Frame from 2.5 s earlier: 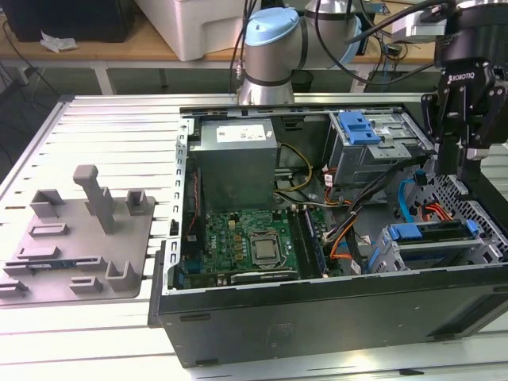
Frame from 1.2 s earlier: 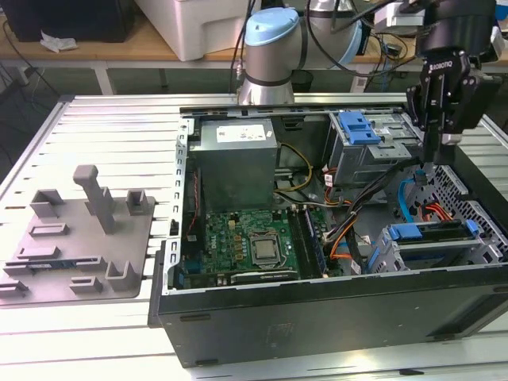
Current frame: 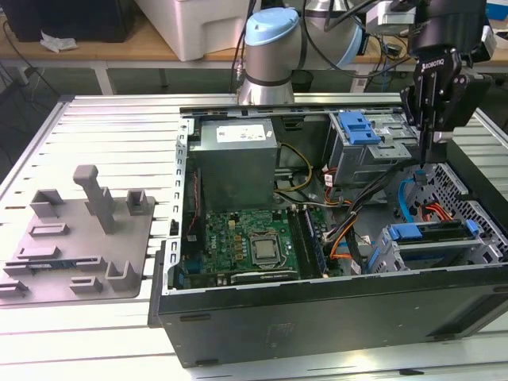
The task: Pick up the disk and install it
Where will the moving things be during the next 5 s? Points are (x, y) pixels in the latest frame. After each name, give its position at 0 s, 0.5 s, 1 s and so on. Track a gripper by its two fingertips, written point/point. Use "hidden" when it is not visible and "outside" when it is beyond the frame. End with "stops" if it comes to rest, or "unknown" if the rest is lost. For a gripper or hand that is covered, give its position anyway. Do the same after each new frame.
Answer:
gripper: (428, 162)/(435, 164) (424, 164)/(431, 166) (420, 169)/(427, 170) (419, 173)/(426, 174) (418, 175)/(425, 177) (417, 177)/(423, 179) (417, 179)/(423, 181) (421, 185)/(427, 187) stops

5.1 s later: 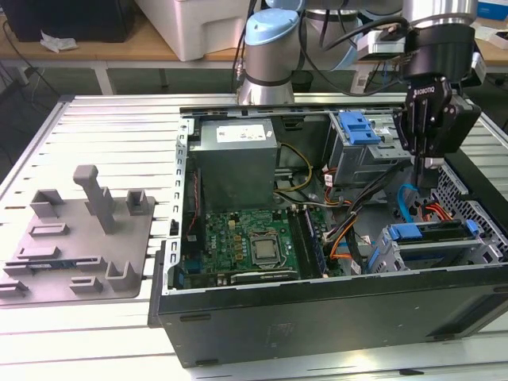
gripper: (423, 188)/(426, 189) (426, 188)/(428, 189) (427, 188)/(430, 189) (427, 188)/(430, 189) (427, 188)/(430, 189) (429, 195)/(432, 196) (424, 193)/(427, 195) (428, 193)/(430, 194) (430, 195)/(432, 197) (432, 198)/(435, 200) (431, 200)/(434, 203)

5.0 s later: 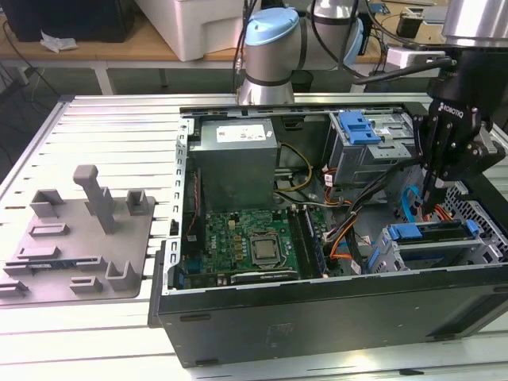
gripper: (431, 200)/(434, 203) (429, 199)/(431, 202) (429, 200)/(432, 203) (432, 201)/(434, 204) (434, 202)/(437, 205) (437, 205)/(439, 209) (438, 208)/(440, 211) (438, 209)/(440, 212) stops

